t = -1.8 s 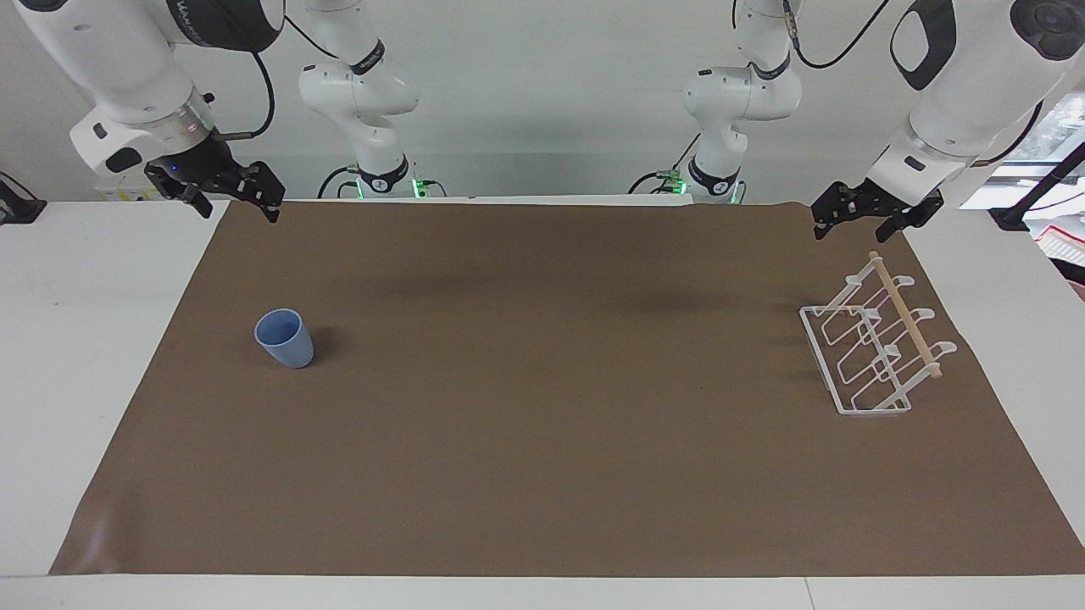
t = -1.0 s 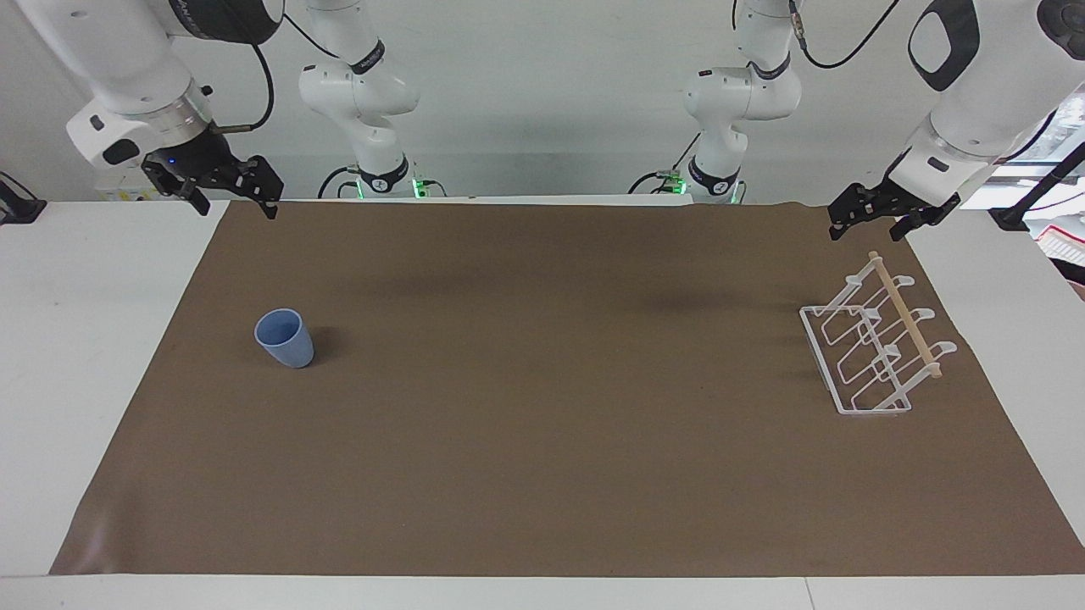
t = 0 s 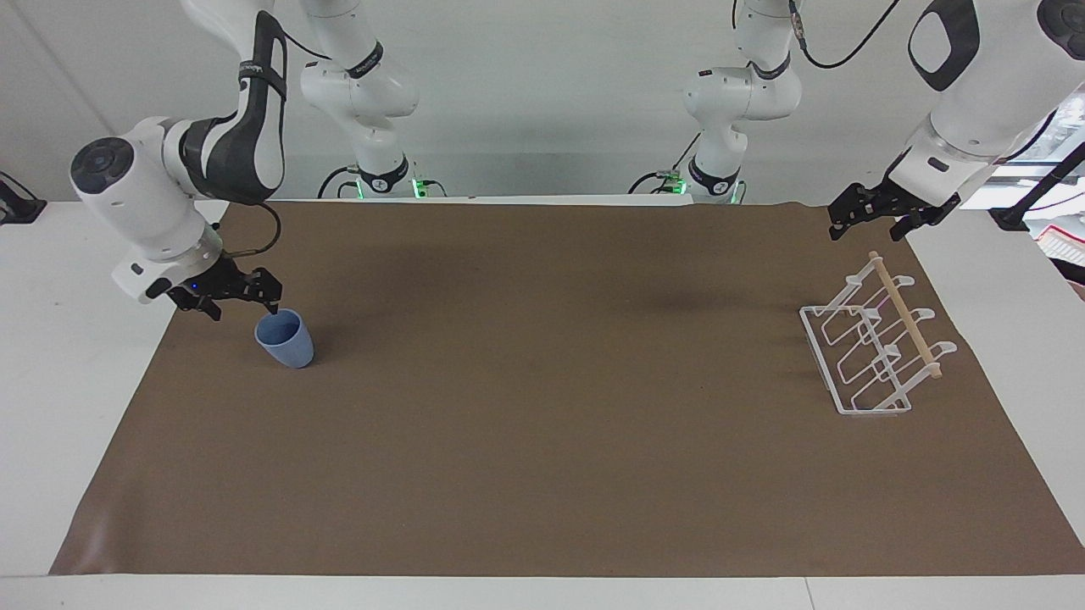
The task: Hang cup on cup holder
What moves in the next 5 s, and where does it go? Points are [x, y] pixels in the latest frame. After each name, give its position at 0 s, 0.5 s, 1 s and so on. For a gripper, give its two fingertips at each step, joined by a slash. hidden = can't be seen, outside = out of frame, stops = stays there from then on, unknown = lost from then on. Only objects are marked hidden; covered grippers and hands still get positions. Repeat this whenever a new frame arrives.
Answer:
blue plastic cup: [285, 339] [285, 339] [285, 339] [285, 339] [286, 336] [288, 330] [348, 299] [432, 273] [517, 253] [602, 232] [614, 230]
robot's left gripper: [837, 234]/[893, 234] [837, 234]/[893, 234] [837, 234]/[893, 234] [837, 234]/[893, 234] [837, 234]/[893, 234] [836, 234]/[893, 234] [831, 236]/[886, 232] [757, 248]/[793, 220] [757, 248]/[793, 220] [754, 250]/[787, 220] [766, 258]/[794, 227]
robot's right gripper: [225, 319]/[277, 312] [231, 334]/[279, 324] [238, 340]/[277, 331] [250, 339]/[275, 334] [259, 337]/[271, 335] [264, 336]/[267, 335] [339, 299]/[342, 298] [490, 252]/[492, 250] [558, 240]/[560, 238] [596, 239]/[598, 237] [593, 241]/[595, 240]

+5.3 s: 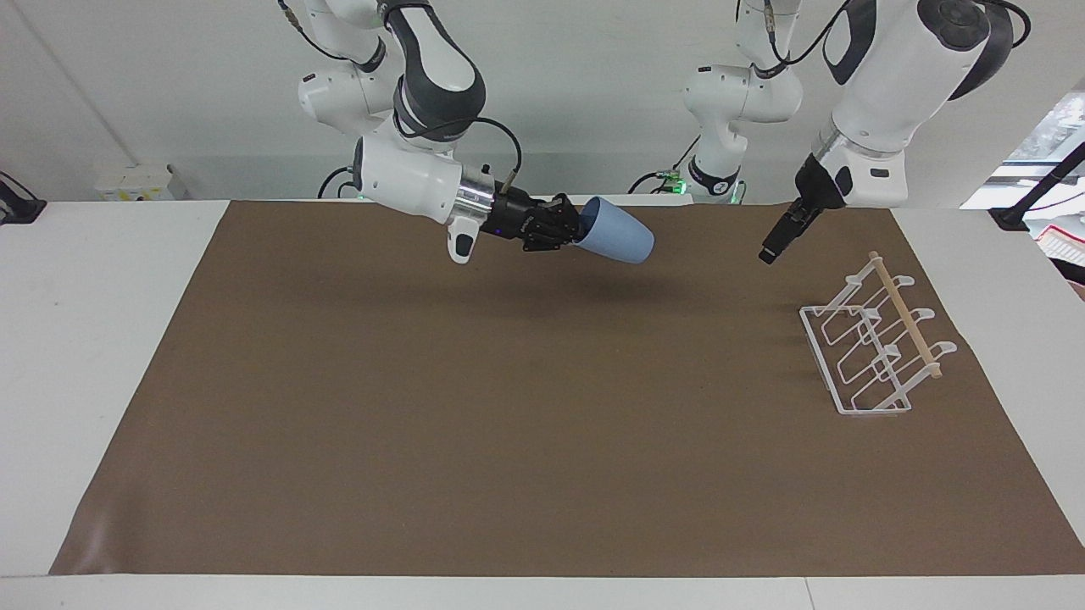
blue plastic cup: [614, 230] [612, 232] [612, 232] [612, 232] [612, 232] [611, 235] [609, 236] [609, 236] [644, 247] [740, 265] [828, 280]
robot's left gripper: [767, 258]/[795, 227] [738, 258]/[747, 218] [658, 231]/[657, 188] [620, 236]/[620, 195] [603, 254]/[601, 215] [590, 255]/[590, 217] [585, 253]/[585, 221] [581, 252]/[582, 220] [610, 266]/[610, 233] [719, 284]/[721, 249] [813, 314]/[815, 275]
robot's right gripper: [592, 242]/[594, 241] [592, 242]/[593, 241] [591, 243]/[593, 241] [591, 243]/[592, 242] [591, 243]/[592, 242] [590, 244]/[591, 243] [588, 244]/[589, 243] [580, 246]/[596, 233] [526, 275]/[555, 254] [447, 307]/[490, 290] [314, 292]/[369, 282]

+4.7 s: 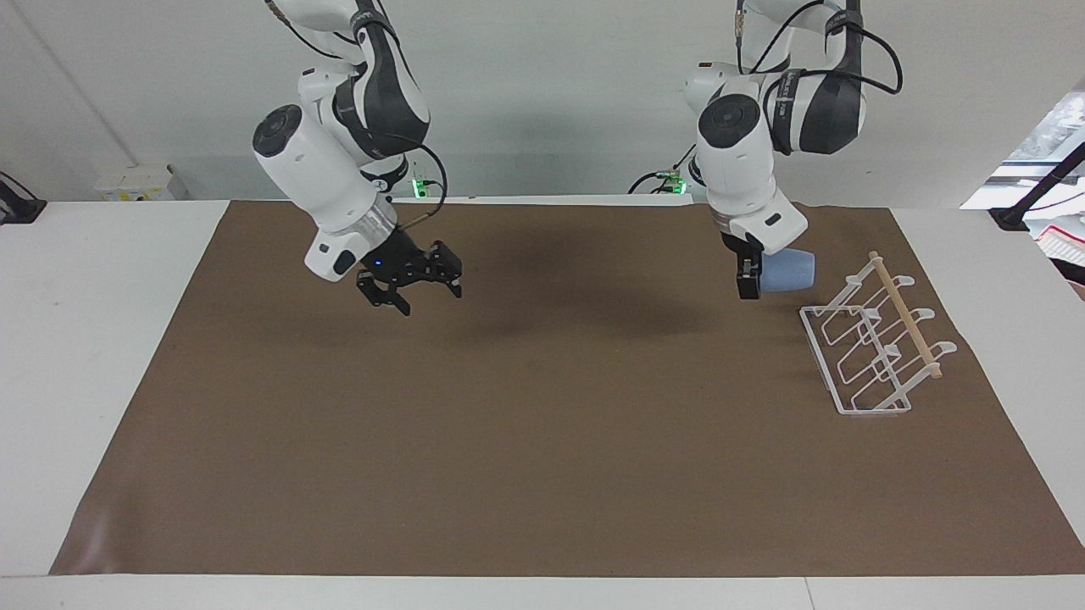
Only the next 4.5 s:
blue plastic cup: [778, 269] [852, 285] [916, 306] [929, 335] [918, 336] [894, 348] [869, 364] stops
robot's left gripper: [753, 293]/[755, 257] [839, 315]/[841, 274] [910, 337]/[911, 294] [919, 364]/[919, 319] [912, 361]/[909, 318] [894, 374]/[892, 326] [890, 371]/[883, 323] [850, 357]/[860, 308] [833, 327]/[863, 289] [846, 270]/[892, 251]
robot's right gripper: [415, 311]/[462, 295] [285, 274]/[344, 266] [227, 223]/[294, 222] [222, 224]/[288, 223] [227, 221]/[292, 220] [232, 219]/[296, 217] [228, 217]/[292, 216] [192, 211]/[255, 215] stops

